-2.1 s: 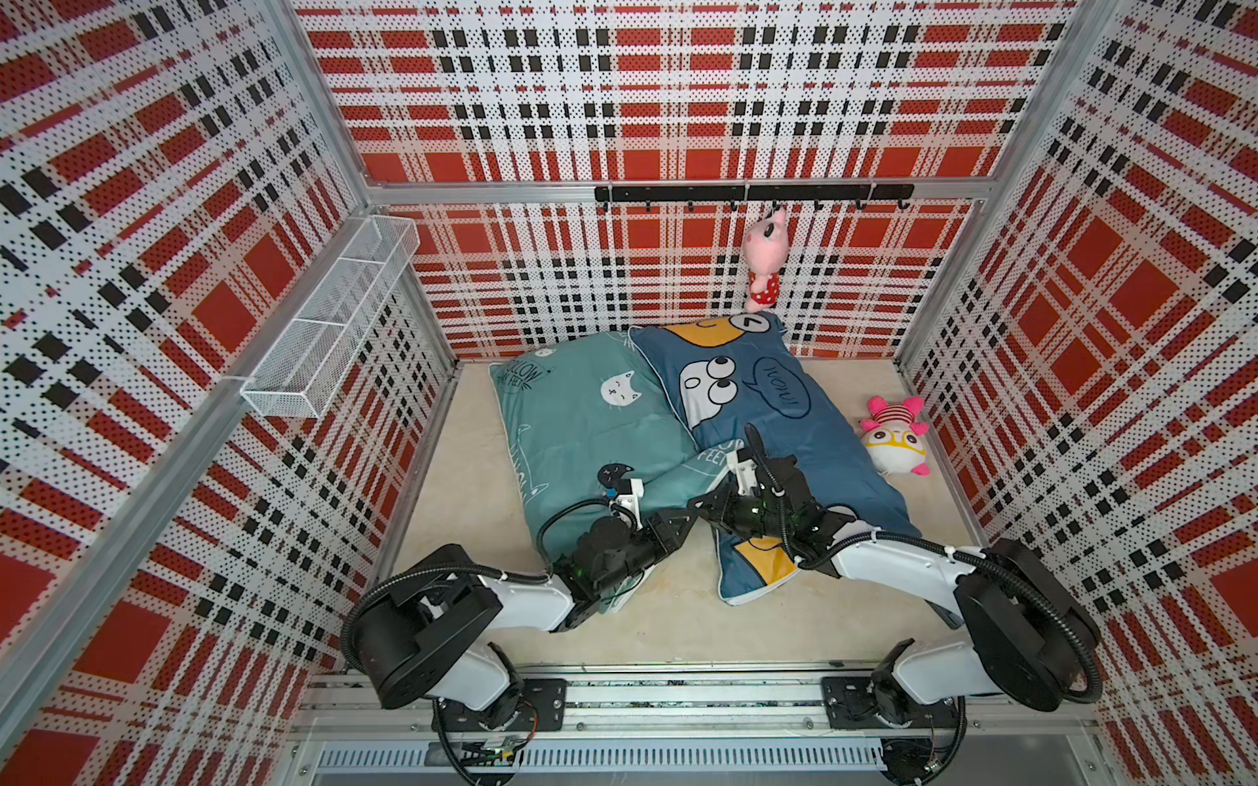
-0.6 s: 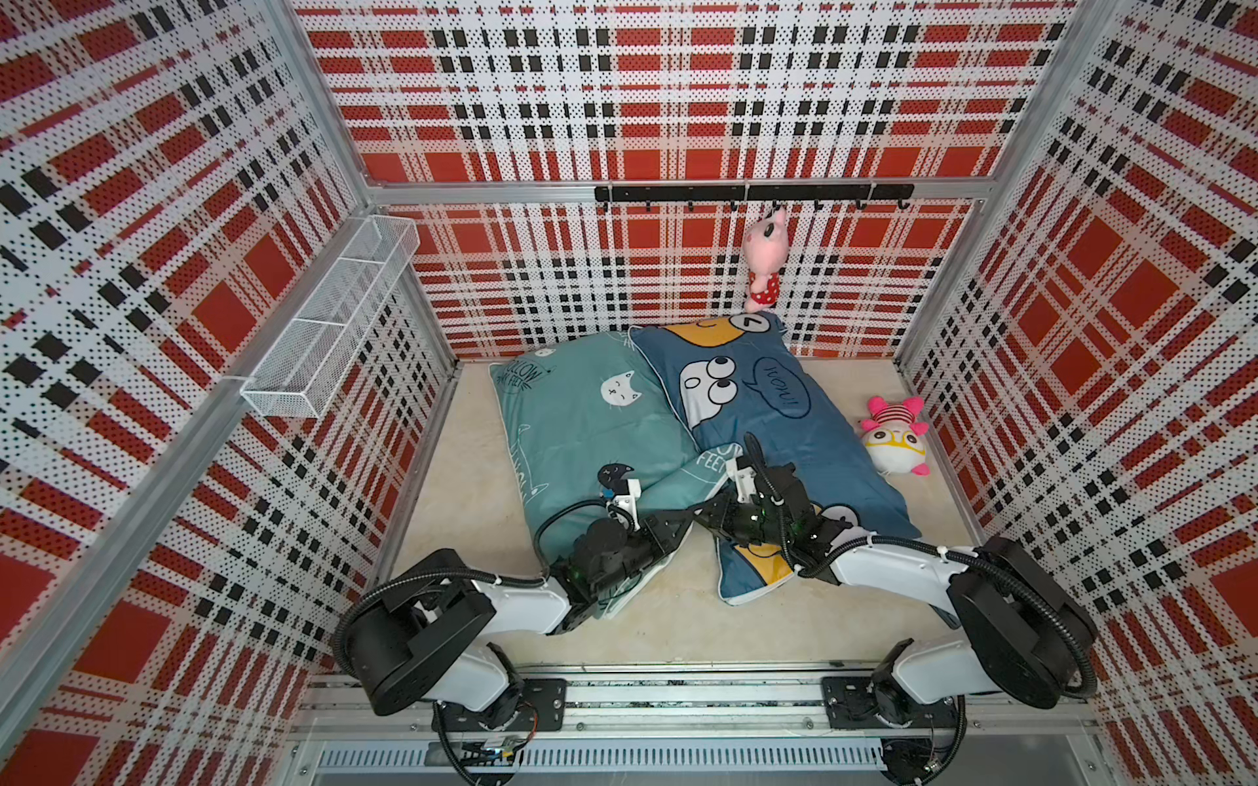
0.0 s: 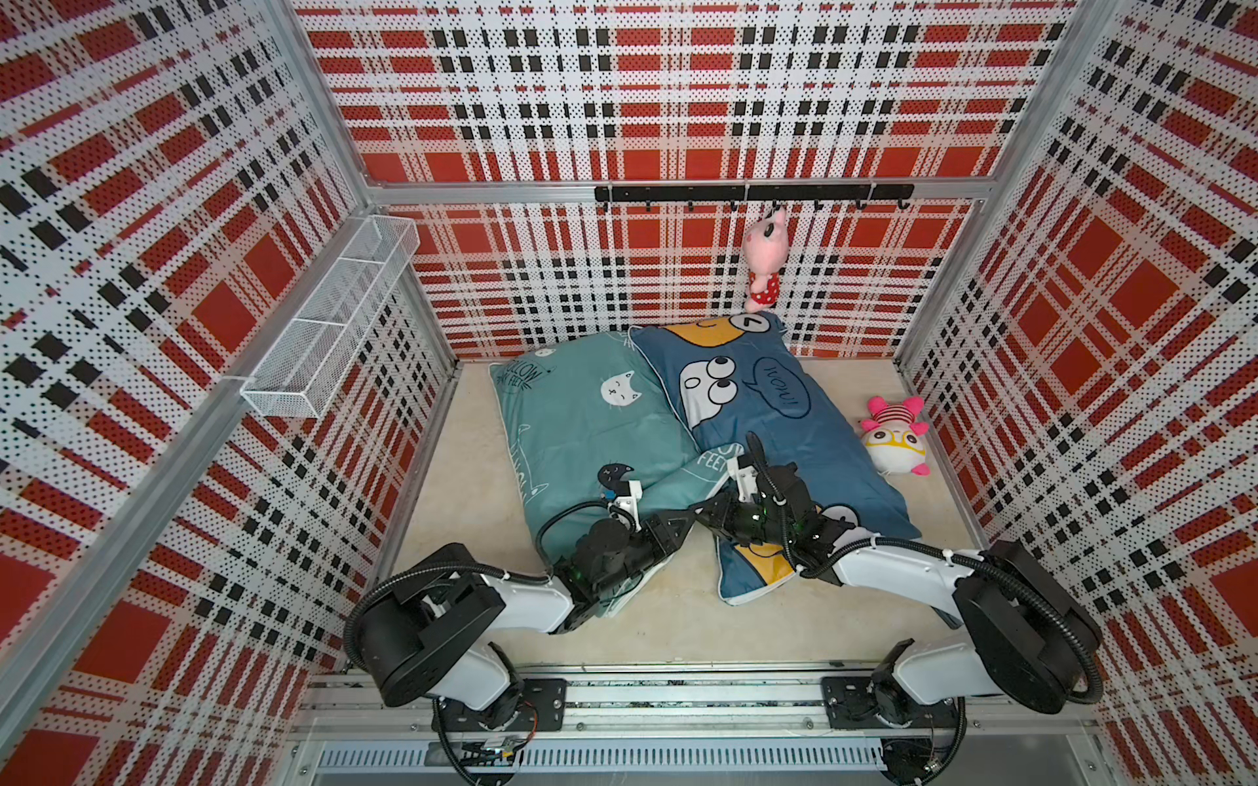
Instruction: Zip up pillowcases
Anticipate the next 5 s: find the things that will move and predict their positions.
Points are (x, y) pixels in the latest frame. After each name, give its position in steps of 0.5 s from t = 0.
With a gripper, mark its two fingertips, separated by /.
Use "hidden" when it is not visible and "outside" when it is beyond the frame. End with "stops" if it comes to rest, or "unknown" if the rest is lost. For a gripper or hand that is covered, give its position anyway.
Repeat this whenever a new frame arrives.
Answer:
robot's right gripper: (688, 511)/(690, 512) (679, 518)/(681, 519) (680, 517)/(682, 518) (681, 516)/(682, 517) (681, 516)/(682, 518) (681, 516)/(682, 518) (681, 517)/(682, 518) (683, 518)/(691, 524) (705, 537)/(712, 540) (674, 540)/(684, 543) (665, 531)/(668, 532)

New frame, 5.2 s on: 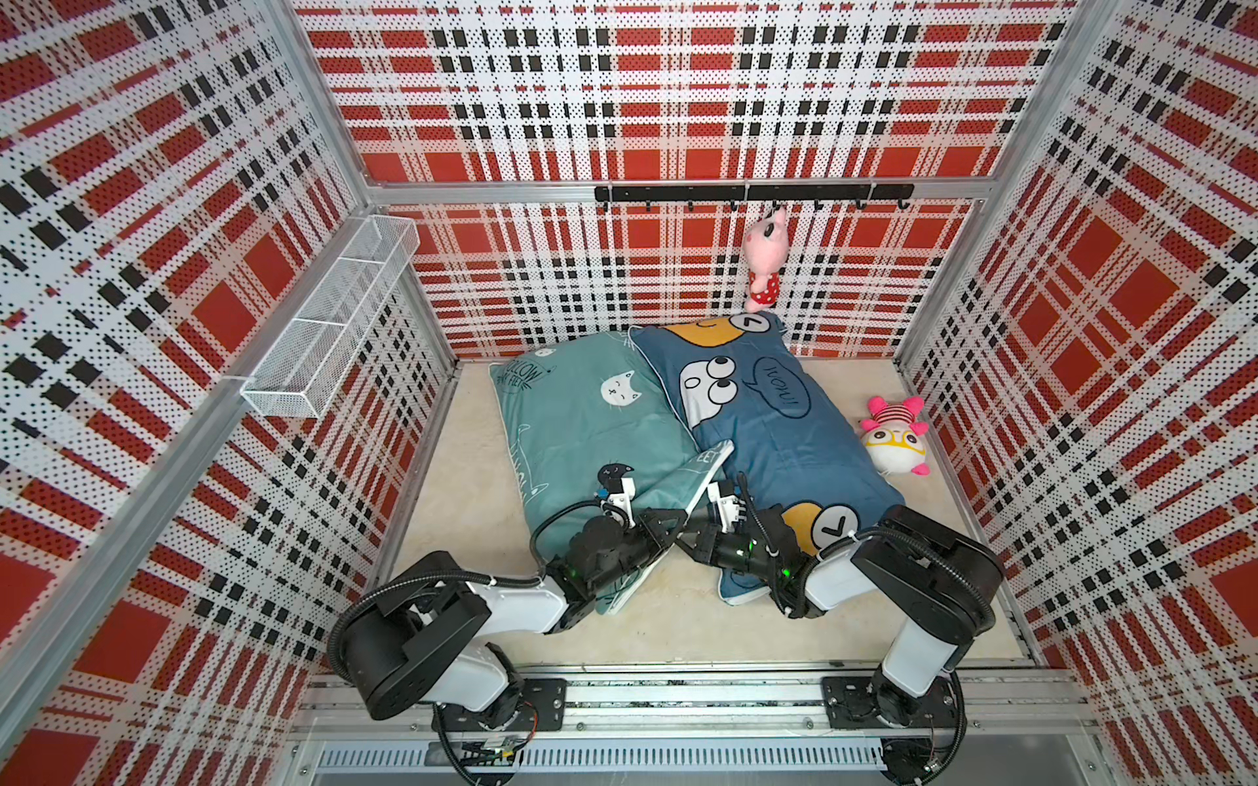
robot's left gripper: (685, 515)/(686, 514) (690, 526)/(690, 525) (692, 532)/(693, 532) (697, 531)/(697, 531) (697, 527)/(698, 527) (697, 528)/(698, 527) (698, 532)/(699, 532) (703, 539)/(703, 538) (710, 537)/(711, 537) (705, 540)/(706, 540) (704, 562)/(704, 562)
robot's right gripper: (668, 534)/(669, 535) (671, 558)/(672, 558) (671, 567)/(672, 568) (679, 578)/(684, 582) (685, 567)/(694, 573) (679, 546)/(684, 549) (684, 559)/(685, 560) (683, 570)/(684, 571) (680, 581)/(681, 582) (699, 567)/(708, 572) (720, 561)/(734, 568)

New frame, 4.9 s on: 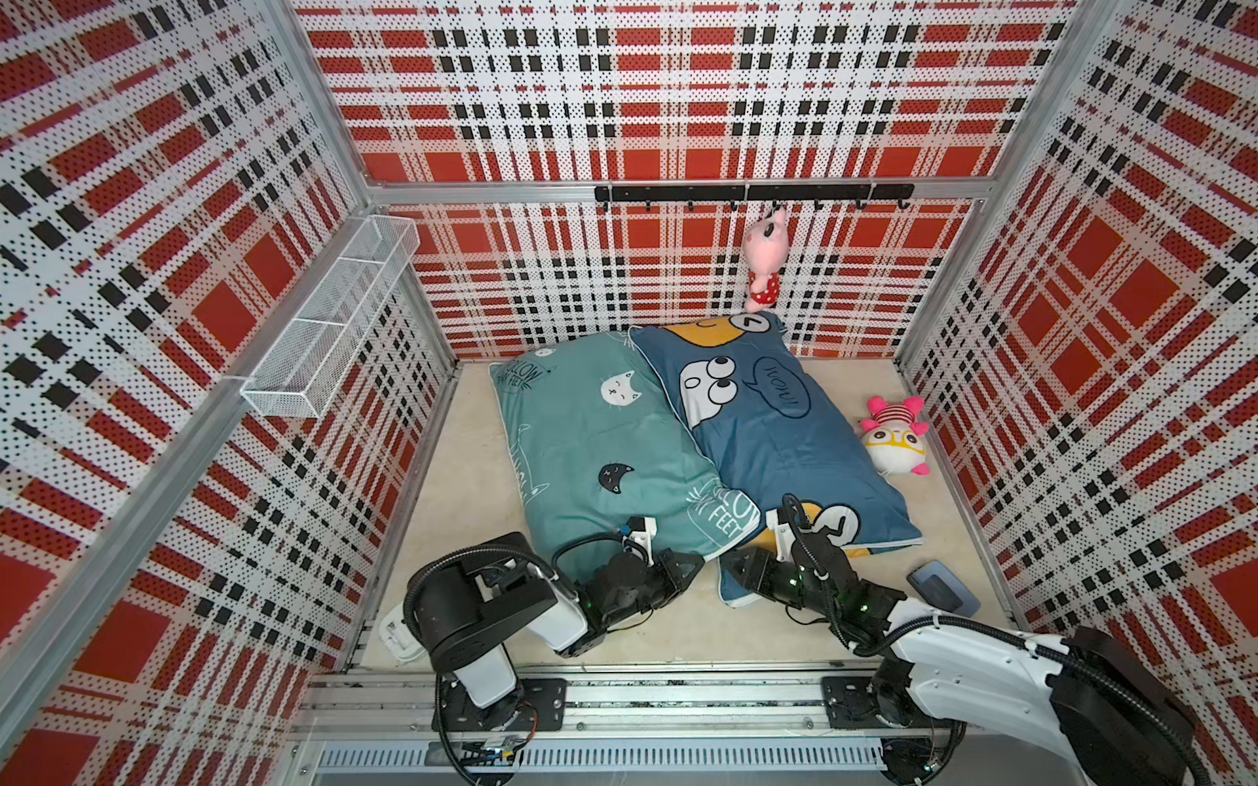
teal cat-print pillow: (609, 462) (609, 462) (609, 462) (609, 462) (612, 461) (613, 460) (613, 461) (613, 464) (613, 464) (557, 457) (535, 454)
blue cartoon-print pillow: (774, 452) (774, 452) (774, 452) (774, 452) (774, 452) (774, 452) (774, 452) (774, 452) (774, 452) (715, 467) (692, 474)
robot's left gripper: (702, 562)/(703, 561) (710, 564)/(710, 564) (710, 563)/(711, 563) (686, 572)/(687, 571) (641, 584)/(642, 584) (607, 596)/(608, 595) (592, 585)/(608, 574) (516, 483)/(560, 457) (448, 504)/(492, 472) (456, 495)/(502, 468) (474, 484)/(522, 465)
robot's right gripper: (722, 559)/(735, 566) (715, 551)/(727, 557) (717, 546)/(719, 547) (728, 532)/(731, 533) (741, 520)/(744, 521) (746, 499)/(749, 500) (736, 490)/(762, 495) (832, 427)/(883, 441) (820, 433)/(863, 445) (767, 460)/(808, 462) (820, 470)/(870, 473)

